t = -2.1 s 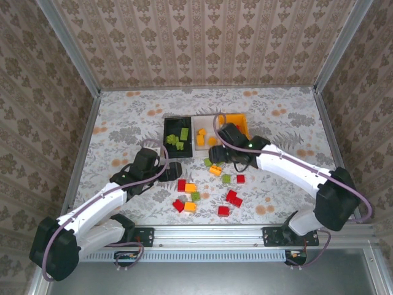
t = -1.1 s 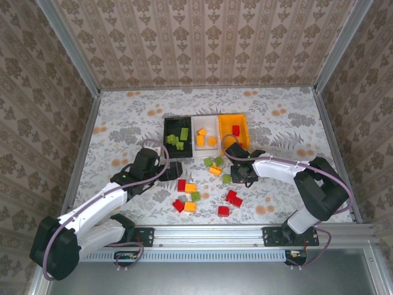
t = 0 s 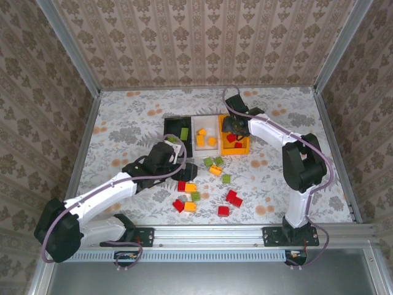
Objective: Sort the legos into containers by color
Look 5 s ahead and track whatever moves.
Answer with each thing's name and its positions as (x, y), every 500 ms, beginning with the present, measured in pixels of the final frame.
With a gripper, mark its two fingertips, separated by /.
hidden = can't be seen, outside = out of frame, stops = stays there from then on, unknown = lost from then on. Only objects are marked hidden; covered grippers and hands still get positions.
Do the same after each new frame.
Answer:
red brick: (223, 211) hidden hidden hidden (232, 206) hidden hidden hidden hidden (228, 146) (228, 146)
small red brick: (237, 202) (237, 202) (237, 202) (238, 202) (244, 197) stops
robot's left gripper: (176, 165)/(195, 169) (214, 185)/(228, 199) (218, 200)/(229, 214) (220, 208)/(226, 216) (216, 203)/(226, 216) (228, 199)/(238, 213) (229, 201)/(235, 209) (218, 174)/(225, 181) (224, 126)/(232, 130) (227, 121)/(241, 126) (198, 126)/(217, 131)
robot's right gripper: (227, 127)/(240, 130) (234, 136)/(248, 138) (237, 133)/(252, 136) (240, 130)/(255, 134) (241, 130)/(255, 134) (242, 129)/(257, 133) (244, 126)/(258, 131) (244, 126)/(259, 132) (246, 135)/(260, 141) (249, 139)/(264, 145) (228, 177)/(242, 176)

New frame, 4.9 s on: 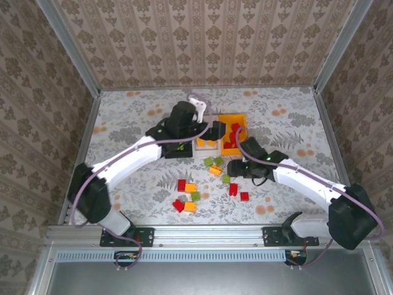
red brick: (233, 189) (233, 189) hidden hidden hidden (228, 131) (228, 131) (228, 131) hidden (228, 128) (228, 128)
small red brick: (244, 197) (244, 197) (244, 197) (244, 197) (244, 197) (244, 197) (244, 197) hidden (227, 139) stops
robot's left gripper: (205, 122)/(224, 127) (175, 149)/(195, 151) (162, 153)/(182, 153) (148, 155)/(167, 152) (151, 157)/(171, 154) (155, 161)/(175, 159) (154, 164)/(175, 162) (155, 167)/(176, 166) (160, 171)/(181, 172) (181, 180)/(197, 187) (194, 185)/(208, 191)
robot's right gripper: (232, 170)/(247, 170) (228, 190)/(239, 187) (233, 174)/(239, 173) (229, 131)/(236, 132) (230, 138)/(245, 140) (240, 193)/(255, 192) (241, 195)/(248, 195) (235, 152)/(240, 153) (225, 126)/(238, 129) (229, 133)/(244, 136) (233, 131)/(248, 135)

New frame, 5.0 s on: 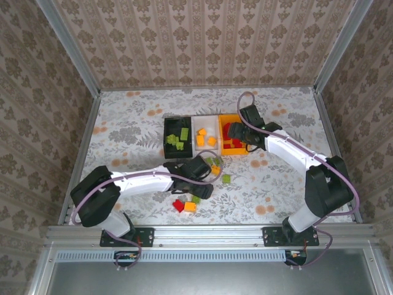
robot's left gripper: (194, 185)/(208, 191) (195, 182)/(209, 189) (199, 189)/(207, 193) (202, 154)/(209, 157) (204, 128)/(211, 130) (198, 122)/(216, 126) (178, 145)/(199, 150) (161, 164)/(183, 167) (160, 167)/(182, 169) (158, 168)/(180, 170) (157, 170)/(179, 172)
robot's right gripper: (233, 131)/(248, 135) (234, 132)/(248, 136) (237, 129)/(251, 133) (239, 132)/(253, 137) (238, 140)/(252, 145) (218, 158)/(232, 158) (208, 168)/(219, 166) (205, 176)/(218, 172) (209, 174)/(216, 171) (203, 149)/(210, 147) (199, 131)/(209, 130)

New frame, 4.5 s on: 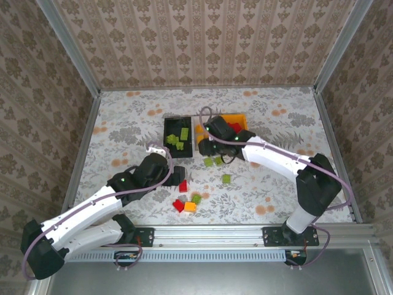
red brick: (183, 186) hidden hidden hidden hidden hidden (232, 138) (233, 139) (233, 140) hidden hidden
robot's left gripper: (158, 168)/(180, 170) (157, 170)/(179, 172) (165, 178)/(184, 181) (176, 183)/(189, 187) (181, 184)/(186, 185) (217, 141)/(223, 143) (227, 126)/(235, 129) (205, 124)/(226, 128) (165, 156)/(187, 158) (151, 174)/(173, 174) (154, 180)/(175, 181)
robot's right gripper: (203, 148)/(210, 147) (199, 131)/(209, 130) (204, 131)/(218, 131) (213, 135)/(228, 135) (222, 137)/(237, 138) (238, 148)/(252, 151) (240, 151)/(255, 155) (223, 170)/(237, 170) (224, 177)/(231, 176) (198, 153)/(204, 152) (171, 133)/(177, 132)

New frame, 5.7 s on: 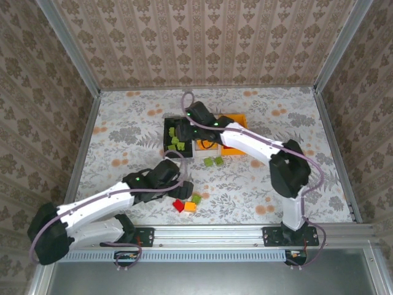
green brick: (196, 199) hidden hidden hidden hidden (185, 141) hidden (185, 141) (185, 141) (185, 141) hidden
green brick: (219, 161) (219, 161) (219, 161) (219, 161) (219, 161) (219, 161) hidden hidden hidden hidden (228, 160)
robot's left gripper: (168, 182)/(189, 188) (191, 188)/(205, 197) (194, 198)/(200, 203) (192, 176)/(197, 180) (174, 133)/(180, 134) (172, 125)/(190, 126) (170, 145)/(192, 148) (157, 158)/(179, 158) (157, 158)/(179, 159) (151, 164)/(173, 163) (149, 172)/(170, 171)
robot's right gripper: (181, 132)/(195, 131) (209, 136)/(223, 137) (219, 127)/(233, 129) (223, 129)/(238, 132) (226, 135)/(240, 138) (223, 147)/(237, 148) (207, 169)/(219, 167) (202, 164)/(213, 162) (203, 164)/(212, 161) (197, 160)/(203, 158) (171, 135)/(177, 134)

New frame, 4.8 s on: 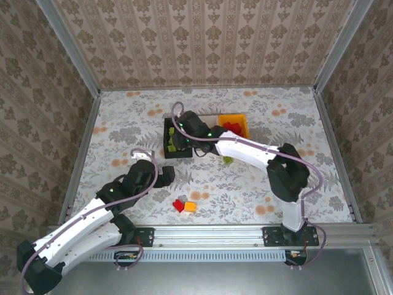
robot's left gripper: (148, 170)/(170, 169) (154, 179)/(175, 179) (171, 198)/(188, 205) (167, 200)/(183, 206) (167, 198)/(182, 203) (167, 195)/(178, 199) (174, 187)/(183, 190) (205, 148)/(214, 151) (227, 125)/(237, 129) (217, 133)/(236, 141) (191, 181)/(210, 192)
robot's right gripper: (176, 139)/(181, 137) (169, 134)/(182, 131) (186, 141)/(200, 138) (195, 140)/(209, 138) (196, 137)/(211, 135) (200, 138)/(214, 137) (211, 137)/(225, 137) (238, 144)/(253, 147) (244, 146)/(260, 150) stops

